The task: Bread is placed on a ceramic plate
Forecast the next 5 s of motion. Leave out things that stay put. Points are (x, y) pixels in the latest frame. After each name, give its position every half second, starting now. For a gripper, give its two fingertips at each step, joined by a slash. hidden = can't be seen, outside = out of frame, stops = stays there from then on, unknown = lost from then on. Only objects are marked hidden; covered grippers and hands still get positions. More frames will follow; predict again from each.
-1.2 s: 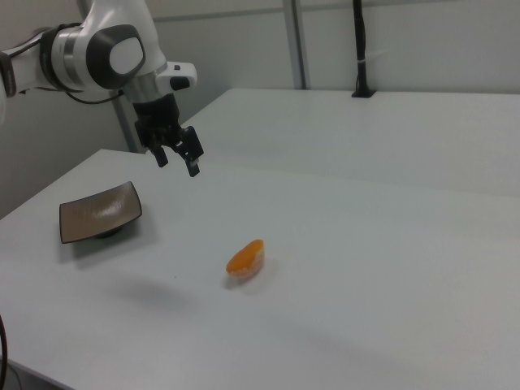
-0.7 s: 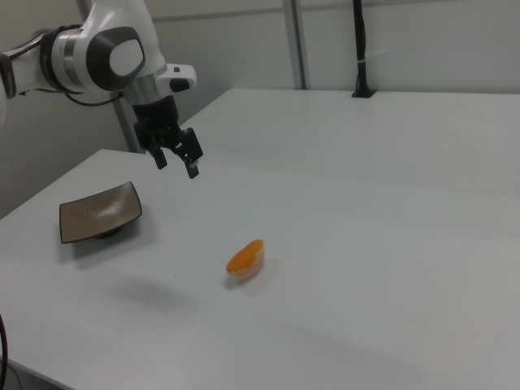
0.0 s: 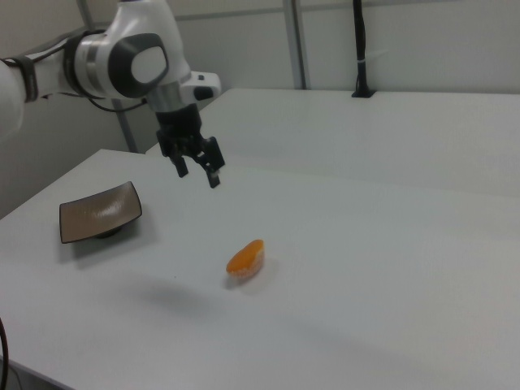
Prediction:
orange bread roll: (246, 259) (246, 259) (246, 259) (246, 259) (235, 251) (188, 219) (141, 186) (127, 195) (113, 205) (99, 214) (100, 214)
gripper: (214, 185)/(185, 176) (251, 216)/(222, 208) (263, 247)/(234, 241) (259, 264)/(239, 261) (255, 257)/(245, 255) (225, 211)/(216, 209) (150, 189)/(140, 187) (107, 197)/(96, 195) (112, 205)/(87, 202) (113, 200)/(85, 197) (118, 196)/(91, 196)

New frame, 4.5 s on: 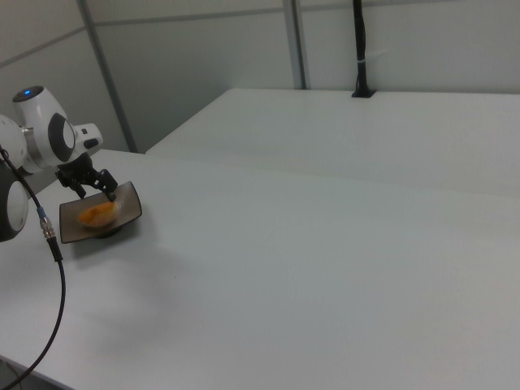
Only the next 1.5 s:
gripper: (113, 199)/(85, 196) (118, 197)/(92, 197) (146, 204)/(119, 204) (189, 188)/(159, 180)

